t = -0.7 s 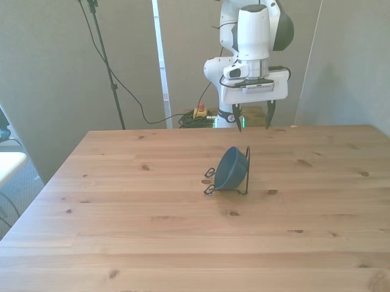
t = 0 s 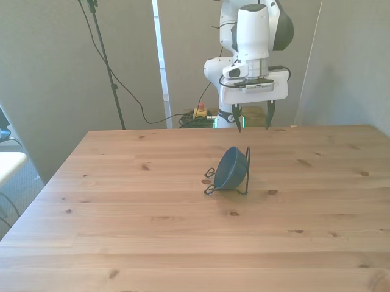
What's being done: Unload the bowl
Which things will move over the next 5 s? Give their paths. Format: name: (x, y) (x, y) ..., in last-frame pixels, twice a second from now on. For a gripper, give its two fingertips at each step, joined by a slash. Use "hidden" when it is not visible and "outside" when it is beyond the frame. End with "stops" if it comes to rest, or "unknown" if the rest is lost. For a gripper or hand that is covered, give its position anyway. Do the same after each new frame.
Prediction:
blue bowl: (231, 169) (231, 169) (231, 169) (231, 169) (231, 169) (231, 169) (231, 169) (229, 168) (227, 168) (225, 167) (224, 151)
gripper: (241, 129)/(266, 127) (222, 126)/(248, 124) (219, 136)/(246, 132) (222, 150)/(249, 143) (224, 157)/(250, 146) (227, 161)/(252, 149) (229, 161)/(254, 149) (235, 157)/(251, 150) (238, 154)/(243, 151) (234, 148)/(234, 148) (237, 132)/(237, 132)

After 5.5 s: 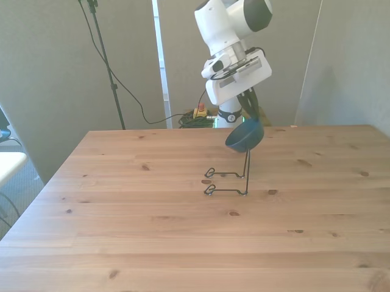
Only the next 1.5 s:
blue bowl: (245, 136) (250, 138) (242, 143) (233, 146)
gripper: (258, 118)/(258, 118) (263, 125)/(263, 125) (258, 135)/(258, 135) (251, 141)/(251, 141)

